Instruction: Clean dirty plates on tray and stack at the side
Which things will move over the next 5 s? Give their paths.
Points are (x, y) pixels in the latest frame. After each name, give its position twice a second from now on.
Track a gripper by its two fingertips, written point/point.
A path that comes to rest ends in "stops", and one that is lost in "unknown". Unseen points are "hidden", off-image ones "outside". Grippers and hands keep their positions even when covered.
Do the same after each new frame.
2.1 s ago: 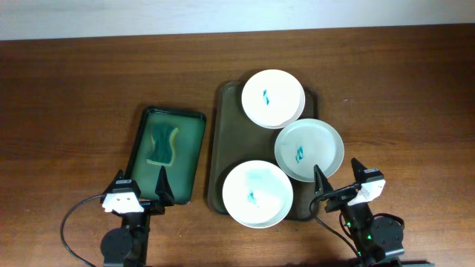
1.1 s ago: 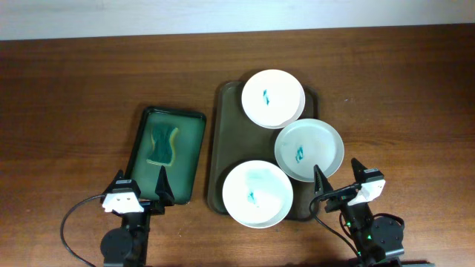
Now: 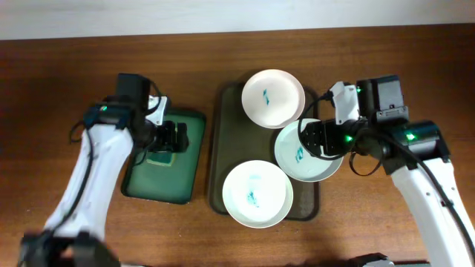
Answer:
green and yellow sponge: (163, 146) (165, 148) (214, 151) (263, 153) (307, 152) (325, 146) (327, 139) (279, 107) (229, 93) (173, 143) (177, 173)
pale blue plate: (309, 150) (309, 150) (306, 149) (303, 147) (305, 146) (307, 144) (306, 142) (303, 135) (303, 132) (276, 154) (260, 169)
pale pink plate: (273, 99) (273, 99) (272, 96) (270, 93) (269, 91) (267, 89) (265, 87) (264, 87) stops
robot's left gripper: (152, 146)/(188, 143) (170, 151)/(170, 151) (251, 113)/(251, 113) (299, 156)/(299, 156) (307, 141)/(307, 141) (276, 139)/(276, 140) (326, 142)/(326, 142) (277, 130)/(277, 130) (223, 98)/(224, 98) (166, 144)/(166, 144) (158, 147)/(183, 144)
robot's right gripper: (302, 137)/(334, 130) (345, 126)/(364, 131) (345, 133)/(361, 138) (337, 149)/(337, 149) (336, 149)/(337, 150) (328, 149)/(329, 149) (335, 150)/(335, 150) (329, 149)/(329, 149) (338, 134)/(338, 134) (312, 153)/(313, 152) (284, 168)/(284, 168)

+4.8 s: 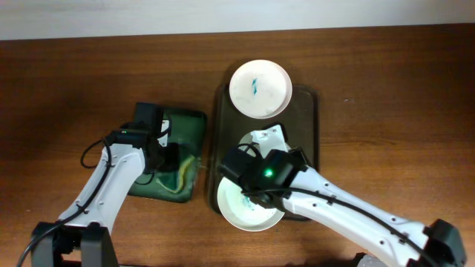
green and yellow sponge: (177, 173) (177, 173) (177, 173) (177, 173) (177, 173) (177, 173) (177, 166) (177, 156) (192, 153) (273, 163) (280, 165)
pale blue plate: (263, 165) (255, 174) (307, 130) (347, 127) (355, 126) (355, 126) (355, 126) (355, 126) (356, 126) (360, 126) (360, 126)
cream white plate: (252, 197) (252, 197) (252, 197) (252, 197) (254, 197) (263, 166) (266, 160) (267, 160) (269, 160) (279, 162) (275, 161)
large dark tray: (265, 151) (265, 151) (265, 151) (265, 151) (265, 151) (265, 151) (265, 151) (265, 151) (267, 150) (275, 149) (271, 150)
robot's left gripper: (163, 165)/(175, 164) (151, 144)/(188, 140) (151, 143)/(188, 139) (152, 142)/(188, 139) (155, 150)/(189, 148) (159, 152)/(190, 151) (183, 162)/(183, 162) (183, 170)/(183, 170) (177, 152)/(177, 152) (278, 165)/(278, 165) (243, 152)/(243, 152)
robot's right gripper: (297, 158)/(297, 158) (282, 165)/(283, 165) (337, 128)/(338, 128) (381, 130)/(394, 141) (285, 193)/(296, 191) (296, 154)/(296, 154) (299, 155)/(299, 155) (299, 155)/(299, 155) (299, 155)/(299, 155) (309, 161)/(309, 161) (296, 163)/(296, 163)

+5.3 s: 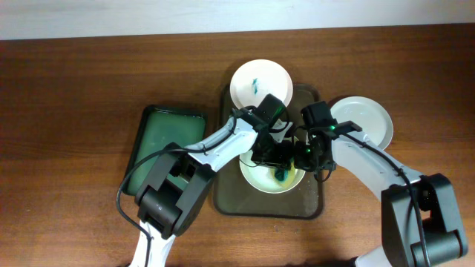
green and yellow sponge: (284, 166) (223, 148) (169, 169) (170, 174) stops
cream white plate: (272, 160) (267, 165) (267, 165) (267, 156) (272, 141) (284, 140) (340, 130) (361, 124) stops
pale pink plate: (261, 88) (261, 88) (261, 88) (260, 89) (260, 89) (260, 89) (260, 89) (260, 89) (265, 118) (266, 149) (263, 163)
robot's left gripper: (292, 168)/(292, 168) (222, 145)/(222, 145) (166, 161)/(170, 161) (147, 145)/(187, 141) (147, 145)/(187, 141) (147, 145)/(187, 141) (147, 145)/(187, 141) (147, 145)/(187, 141) (147, 145)/(187, 141) (148, 145)/(187, 142) (178, 172)/(178, 172)
robot's right gripper: (304, 163)/(304, 163) (302, 169)/(302, 169) (305, 154)/(313, 154) (301, 149)/(301, 149) (302, 139)/(302, 139) (304, 138)/(304, 138) (417, 150)/(418, 151) (303, 79)/(321, 77) (295, 109)/(295, 109) (285, 152)/(293, 152) (284, 135)/(301, 133)

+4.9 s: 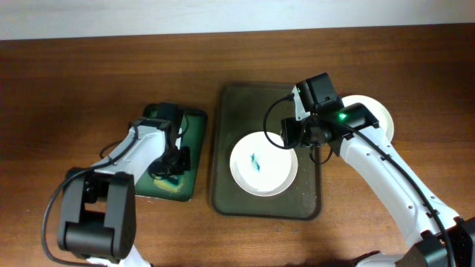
green and yellow sponge: (170, 174) (194, 169) (239, 160) (240, 157) (238, 157) (230, 157) (214, 157) (174, 166) (167, 174) stops
pale blue plate: (360, 126) (360, 126) (360, 126) (360, 126) (367, 128) (371, 129) stops
cream white plate: (361, 124) (361, 124) (361, 124) (361, 124) (367, 125) (371, 127) stops
pale pink plate: (263, 163) (262, 161) (260, 158) (254, 157) (253, 155) (260, 153) (268, 152) (286, 145) (314, 127) (285, 132) (295, 125)
robot's left gripper: (175, 174)/(180, 173) (177, 164)/(177, 164) (238, 128)/(238, 128) (241, 151)/(241, 151) (274, 155)/(274, 155) (247, 147)/(247, 147) (212, 138)/(212, 138) (171, 153)/(171, 153) (139, 139)/(178, 135) stops
robot's right gripper: (282, 135)/(299, 133) (309, 133)/(328, 135) (291, 156)/(297, 156) (286, 156)/(286, 156) (291, 156)/(291, 157) (291, 158)/(291, 158) (303, 147)/(304, 147) (319, 147)/(319, 147) (347, 132)/(347, 132) (301, 130)/(301, 130) (302, 130)/(302, 130)

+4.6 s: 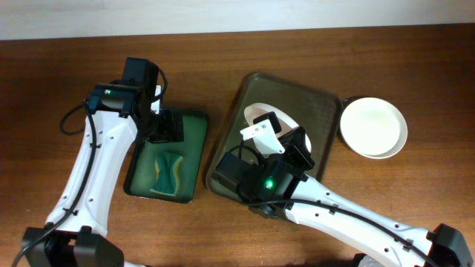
pale blue plate: (373, 129) (373, 129) (373, 129) (373, 129) (373, 129) (373, 114) (374, 102) stops
cream white plate: (373, 128) (373, 128) (373, 128) (373, 128) (373, 128) (373, 113) (374, 100) stops
pale pink plate: (277, 133) (302, 122) (369, 138) (426, 158) (428, 161) (399, 128) (374, 98) stops
robot's left gripper: (139, 139)/(178, 135) (139, 139)/(178, 135) (139, 138)/(178, 135) (139, 138)/(178, 135) (139, 138)/(178, 135) (139, 138)/(178, 135) (139, 138)/(178, 135) (139, 138)/(178, 135) (139, 138)/(178, 134) (139, 138)/(178, 134) (104, 122)/(152, 116)
robot's right gripper: (301, 130)/(301, 130) (305, 128)/(306, 128) (415, 138)/(420, 143) (430, 135)/(445, 149) (446, 188)/(449, 196) (408, 148)/(408, 148) (407, 112)/(407, 113) (295, 131)/(327, 120) (310, 178)/(346, 159) (305, 175)/(340, 158) (305, 175)/(340, 158)

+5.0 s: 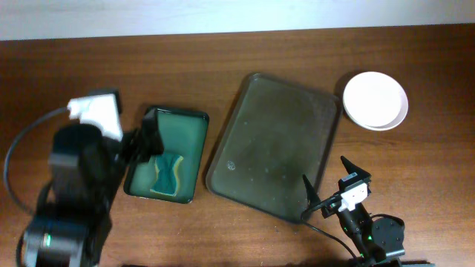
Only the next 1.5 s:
robot's left gripper: (110, 116)/(157, 111) (115, 174)/(152, 166) stops

